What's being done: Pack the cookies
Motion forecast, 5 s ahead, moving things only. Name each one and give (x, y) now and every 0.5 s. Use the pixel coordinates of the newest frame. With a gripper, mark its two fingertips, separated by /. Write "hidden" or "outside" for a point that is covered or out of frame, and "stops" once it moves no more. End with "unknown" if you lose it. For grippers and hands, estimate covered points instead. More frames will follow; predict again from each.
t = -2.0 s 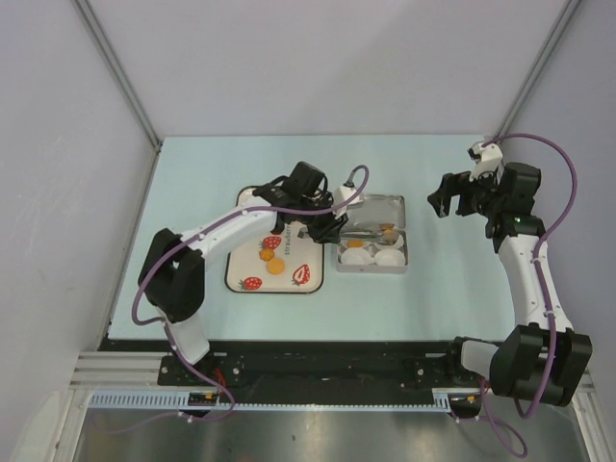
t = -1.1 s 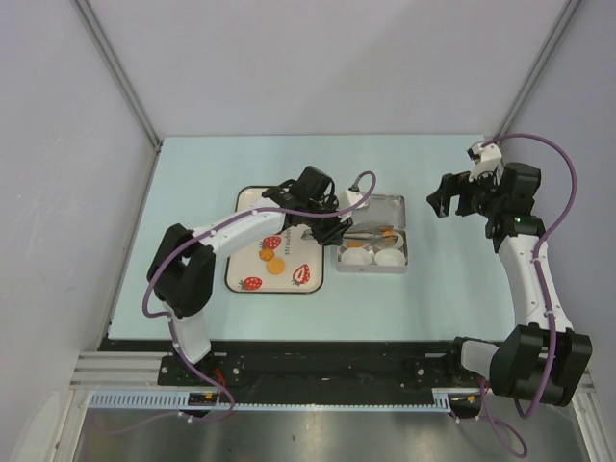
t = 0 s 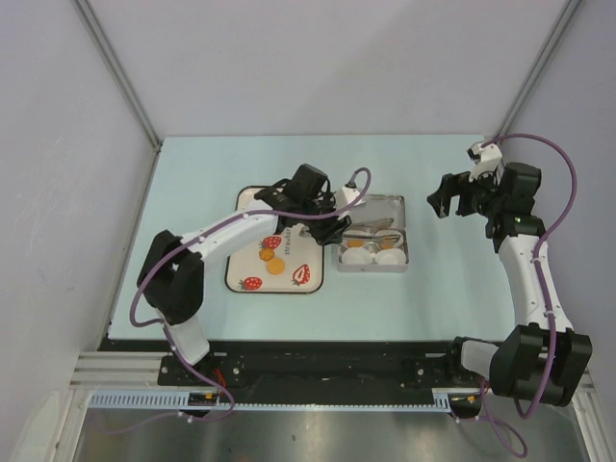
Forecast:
metal tongs: (348, 230) (318, 217) (270, 225) (251, 231) (247, 233) (247, 236) (247, 237) (251, 233) (261, 221) (292, 235) (307, 242)
black round cookie: (276, 227) hidden (276, 227) (276, 227) (276, 227) (276, 227) (277, 227) (283, 224) (300, 210) (337, 232) (350, 241)
robot's left gripper: (337, 229)/(342, 241) (301, 218)/(308, 230) (249, 228)/(259, 238) (231, 233)/(241, 242) (229, 240)/(240, 249) (230, 240)/(240, 248) (232, 243)/(239, 249) (234, 243)/(241, 248) (245, 226)/(251, 232) (282, 240)/(286, 248) (300, 242)/(304, 251)

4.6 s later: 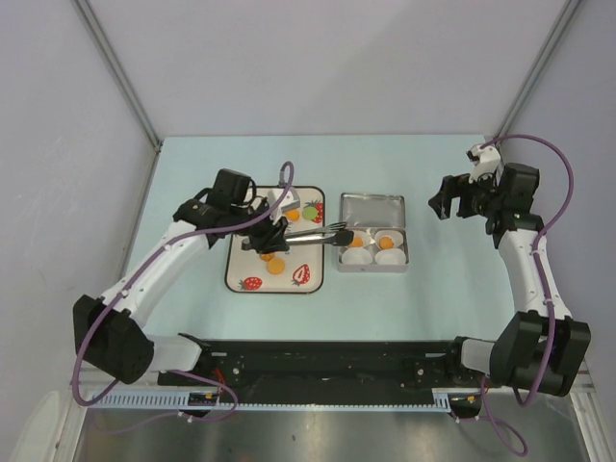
metal tongs: (297, 239) (309, 242) (318, 245) (319, 248) (319, 250) (319, 250) (320, 250) (320, 250) (319, 244) (318, 240) (307, 236)
black round cookie: (344, 237) (352, 242) (358, 246) (358, 250) (357, 253) stops
robot's left gripper: (285, 240)/(289, 248) (302, 243)/(305, 251) (306, 244)/(309, 252) (307, 245)/(310, 254) (305, 249)/(308, 258) (305, 249)/(309, 258) (305, 248)/(310, 259) (305, 246)/(310, 259) (305, 241)/(310, 254) (304, 238)/(309, 251) (293, 230)/(300, 243)

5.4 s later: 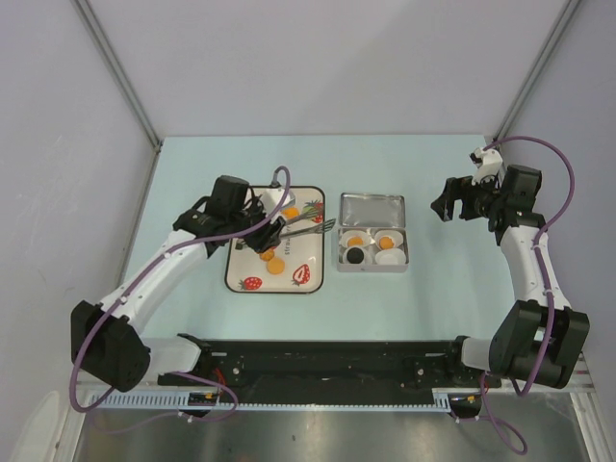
metal tongs: (287, 231) (261, 228) (252, 235) (249, 248) (245, 265) (239, 275) (237, 278) (239, 276) (240, 274) (263, 263) (289, 252)
flat round orange cookie: (275, 266) (275, 266) (275, 266) (275, 266) (275, 266) (276, 265) (276, 265) (277, 265) (277, 265) (302, 257) (332, 249)
robot's left gripper: (271, 230)/(279, 242) (244, 229)/(255, 239) (236, 238)/(247, 247) (234, 248)/(245, 258) (228, 267)/(237, 278) (221, 276)/(229, 288) (219, 279)/(227, 291) (221, 277)/(229, 288) (224, 276)/(230, 285) (227, 274)/(233, 283) (254, 252)/(258, 260)

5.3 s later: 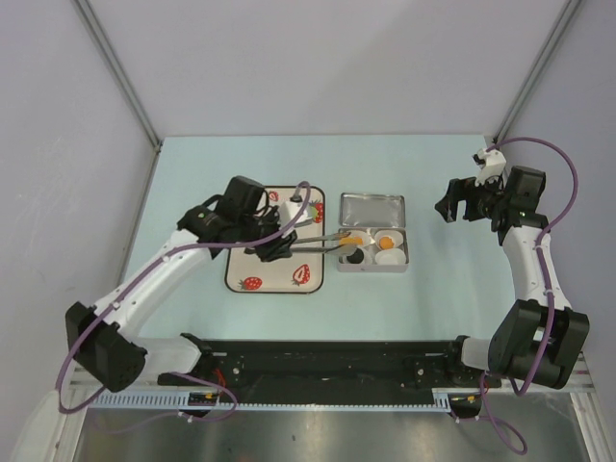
metal tongs: (302, 245) (342, 242) (353, 240) (354, 244) (354, 245) (354, 246) (354, 246) (355, 245) (351, 238) (329, 216) (280, 191)
flat round orange cookie: (347, 244) (384, 246) (392, 245) (392, 249) (392, 251) (392, 253) (392, 255) stops
robot's left gripper: (288, 245)/(291, 254) (331, 239)/(333, 248) (340, 236)/(342, 245) (341, 240)/(343, 249) (342, 242)/(344, 251) (343, 243)/(344, 252) (342, 242)/(345, 253) (342, 240)/(344, 253) (340, 234)/(343, 248) (322, 213)/(329, 228) (260, 192)/(273, 202)

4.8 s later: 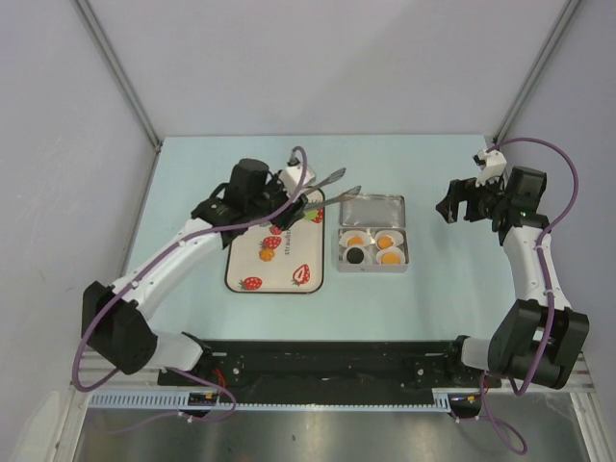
metal tongs: (312, 200) (238, 193) (191, 207) (188, 219) (191, 226) stops
robot's left gripper: (293, 201)/(303, 214) (217, 198)/(232, 203) (179, 218)/(194, 219) (176, 226)/(192, 227) (179, 237)/(195, 239) (177, 236)/(197, 239) (170, 221)/(195, 224) (182, 217)/(207, 221) (189, 216)/(213, 219) stops
robot's right gripper: (438, 206)/(466, 199) (438, 206)/(466, 199) (438, 206)/(466, 199) (438, 206)/(466, 199) (438, 206)/(466, 199) (438, 206)/(466, 199) (437, 205)/(465, 199) (412, 208)/(440, 202) (405, 207)/(427, 203) (400, 211)/(414, 208) (399, 211)/(410, 209)

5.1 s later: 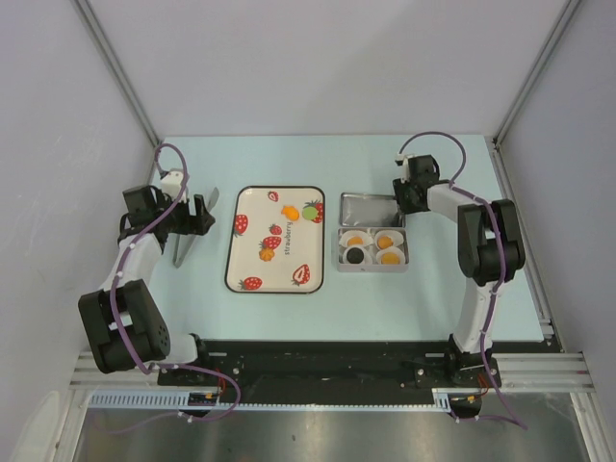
silver tin lid: (372, 210) (372, 211) (369, 214) (374, 205) (379, 196) (376, 182) (369, 180) (364, 185) (364, 185) (364, 177) (364, 167)
robot's left gripper: (190, 216)/(214, 219) (190, 216)/(214, 219) (190, 216)/(214, 219) (209, 212)/(232, 219) (256, 199)/(274, 212) (297, 183)/(313, 192) (318, 190)/(334, 194) (335, 192)/(344, 195) (340, 193)/(341, 193) (325, 183)/(326, 184) (327, 167)/(328, 170)
robot's right gripper: (400, 211)/(409, 209) (397, 208)/(403, 206) (396, 207)/(399, 207) (400, 206)/(400, 206) (411, 188)/(411, 188) (410, 169)/(410, 169) (400, 169)/(400, 169) (396, 172)/(396, 172) (393, 176)/(401, 176) (407, 175)/(424, 174) (411, 180)/(426, 180)

